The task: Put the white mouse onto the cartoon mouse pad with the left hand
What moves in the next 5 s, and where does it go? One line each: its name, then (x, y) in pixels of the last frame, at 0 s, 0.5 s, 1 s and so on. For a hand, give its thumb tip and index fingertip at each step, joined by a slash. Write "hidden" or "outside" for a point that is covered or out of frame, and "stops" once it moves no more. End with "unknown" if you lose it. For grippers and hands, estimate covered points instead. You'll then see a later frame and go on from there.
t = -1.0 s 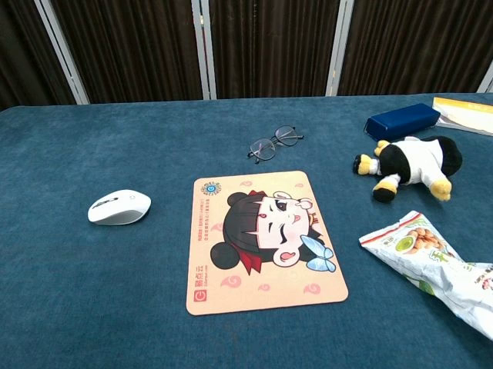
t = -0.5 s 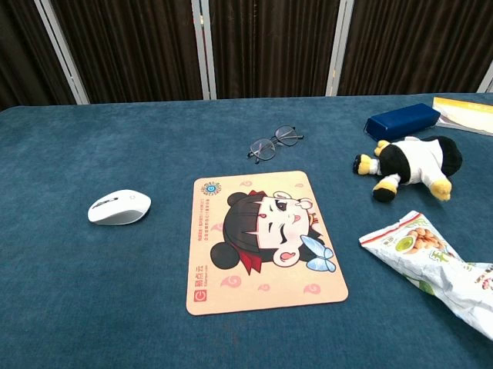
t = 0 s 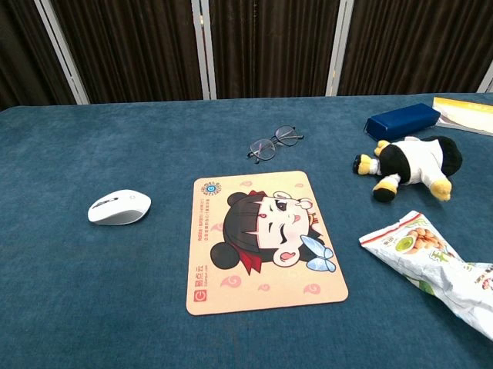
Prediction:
white computer mouse: (119, 208) (119, 208) (119, 208) (119, 208) (119, 208) (119, 208) (118, 209) (132, 191) (190, 154) (247, 181) (263, 224)
silver five-fingered robot hand: outside outside (58, 192)/(85, 151) (85, 209)/(108, 168) (96, 217)/(119, 177) (110, 226)/(131, 187) (114, 229)/(136, 195) (126, 211)/(152, 178) (175, 172)/(212, 147) (227, 192)/(270, 181) (242, 231)/(288, 228)

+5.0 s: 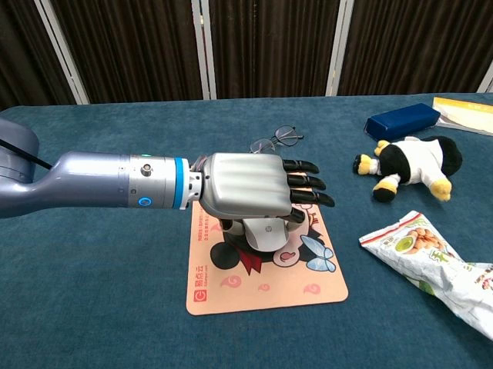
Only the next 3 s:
white computer mouse: (263, 224) (268, 231) (271, 230) stops
silver five-fingered robot hand: (242, 231)/(288, 228) (246, 234)/(297, 234) (246, 228)/(317, 226) (234, 198)/(309, 185) (165, 131)/(239, 81) (0, 85)/(25, 28) outside

